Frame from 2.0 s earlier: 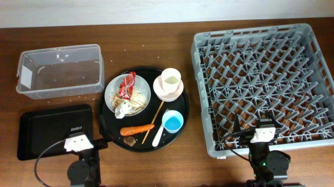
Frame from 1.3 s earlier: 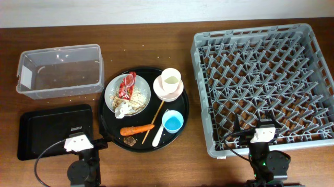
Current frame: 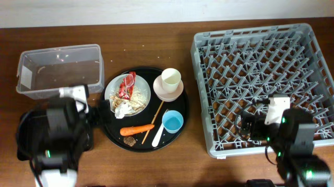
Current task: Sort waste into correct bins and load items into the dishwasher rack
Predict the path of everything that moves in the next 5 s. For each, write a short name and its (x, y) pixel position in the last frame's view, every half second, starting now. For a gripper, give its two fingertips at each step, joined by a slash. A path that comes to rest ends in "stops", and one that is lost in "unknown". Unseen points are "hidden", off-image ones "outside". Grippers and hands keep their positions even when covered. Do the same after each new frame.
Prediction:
red snack wrapper: (127, 86) (127, 86) (128, 86) (123, 66) (95, 75) hidden hidden (90, 77) (90, 77) hidden hidden
clear plastic bin: (61, 71) (61, 71) (61, 71) (61, 71) (61, 71) (61, 71) (61, 71) (61, 71) (61, 71) (56, 78) (55, 81)
robot's left gripper: (79, 108)/(107, 103) (108, 84)/(132, 81) (121, 86)/(132, 85) (119, 68)/(119, 68) (65, 66)/(84, 59) (114, 113)/(130, 108) (108, 78)/(108, 78) (69, 69)/(87, 61) (69, 65)/(92, 56) (76, 85)/(99, 76) (69, 80)/(92, 70)

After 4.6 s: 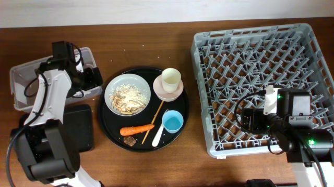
crumpled white napkin: hidden hidden (70, 82) (82, 77) (92, 72) (110, 70) (159, 83) (189, 87) (189, 93) (192, 97) (192, 94)
robot's left gripper: (78, 91)/(101, 82) (72, 76)/(95, 67) (65, 77)/(88, 67) (70, 76)/(91, 67) (59, 86)/(79, 71) (101, 67)/(112, 62) (178, 85)/(180, 89) (183, 85)/(183, 90) (185, 84)/(183, 90) (162, 79)/(174, 87) (179, 95)/(190, 105)
robot's right gripper: (242, 115)/(271, 115) (242, 115)/(271, 115) (242, 116)/(271, 116) (242, 117)/(271, 117) (242, 117)/(271, 117) (224, 107)/(248, 103) (190, 110)/(195, 98) (193, 99)/(193, 99) (189, 99)/(197, 92) (203, 102)/(203, 102) (201, 99)/(201, 99)

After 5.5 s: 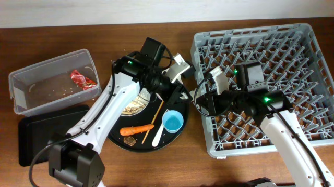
crumpled white napkin: (189, 95) (189, 94) (174, 85) (99, 62) (84, 77) (85, 88) (85, 87) hidden hidden (85, 87) hidden
cream cup: (171, 80) (171, 80) (171, 80) (171, 80) (171, 80) (171, 80) (172, 81) (175, 76) (177, 68) (200, 84) (215, 87)
robot's left gripper: (187, 95)/(192, 99) (180, 97)/(188, 104) (185, 97)/(185, 97) (84, 65)/(84, 65) (51, 77)/(75, 70) (114, 63)/(133, 63) (159, 71)/(174, 71) (159, 80)/(159, 80) (170, 66)/(170, 66) (197, 83)/(197, 83) (198, 84)/(199, 84)
robot's right gripper: (197, 101)/(197, 101) (196, 99)/(197, 99) (193, 101)/(200, 98) (239, 111)/(263, 115) (239, 111)/(263, 115) (239, 111)/(263, 116) (239, 112)/(263, 117) (239, 112)/(263, 117) (221, 98)/(235, 92) (213, 101)/(215, 86) (208, 101)/(208, 92)

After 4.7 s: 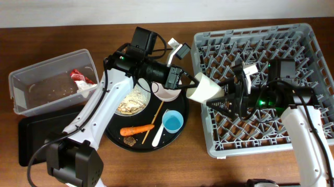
cream cup: (206, 89) (222, 85) (252, 86) (305, 105) (309, 114) stops
blue cup: (173, 122) (173, 122) (173, 122) (173, 122) (173, 122) (173, 121) (172, 121) (172, 121) (179, 93) (185, 71) (191, 76)
robot's left gripper: (198, 84)/(198, 84) (191, 84)/(195, 86) (112, 87)/(124, 87) (101, 88)/(113, 87) (101, 88)/(115, 88) (112, 85)/(132, 84) (152, 111)/(169, 116) (164, 118)/(164, 118) (163, 65)/(163, 65) (177, 71)/(177, 71) (182, 74)/(182, 74)
robot's right gripper: (208, 103)/(208, 90) (207, 100)/(210, 93) (255, 90)/(267, 94) (308, 106)/(319, 118) (305, 102)/(322, 124) (265, 88)/(286, 101) (240, 97)/(265, 102) (240, 97)/(266, 102) (224, 90)/(241, 90) (199, 87)/(198, 77) (198, 84)/(197, 78)

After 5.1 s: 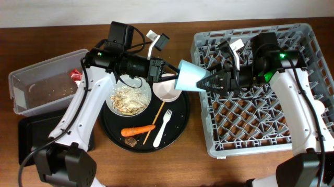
blue cup: (192, 77) (192, 77) (223, 75) (263, 72) (300, 72) (302, 84) (299, 87) stops
robot's left gripper: (183, 74)/(183, 74) (182, 74)/(182, 74) (172, 76)/(174, 77) (116, 91)/(118, 91) (108, 90)/(111, 90) (108, 91)/(111, 91) (108, 91)/(111, 91) (103, 92)/(116, 92) (89, 98)/(109, 96) stops
robot's right gripper: (198, 84)/(197, 78) (198, 84)/(197, 79) (198, 89)/(199, 85) (241, 74)/(253, 75) (303, 69)/(317, 77) (298, 81)/(311, 87) (290, 81)/(313, 93) (262, 70)/(286, 81) (193, 71)/(218, 65) (177, 80)/(194, 74) (177, 87)/(185, 85)

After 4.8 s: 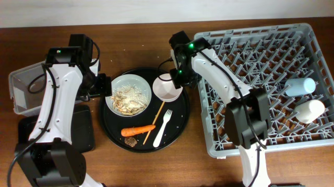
pink bowl: (168, 88) (172, 87) hidden hidden (270, 49) hidden hidden (248, 54) stops
robot's left gripper: (87, 98)/(109, 95) (87, 98)/(109, 95) (88, 98)/(110, 95) (89, 98)/(111, 94) (90, 97)/(112, 94) (90, 96)/(112, 93) (97, 94)/(118, 91) (118, 94)/(144, 91) (61, 124)/(80, 109) (42, 127)/(42, 127) (41, 123)/(41, 123)
robot's right gripper: (176, 86)/(186, 83) (183, 86)/(183, 86) (276, 32)/(277, 32) (298, 46)/(298, 46) (271, 50)/(271, 50) (246, 63)/(267, 63) (221, 79)/(248, 79) (226, 85)/(254, 85) stops

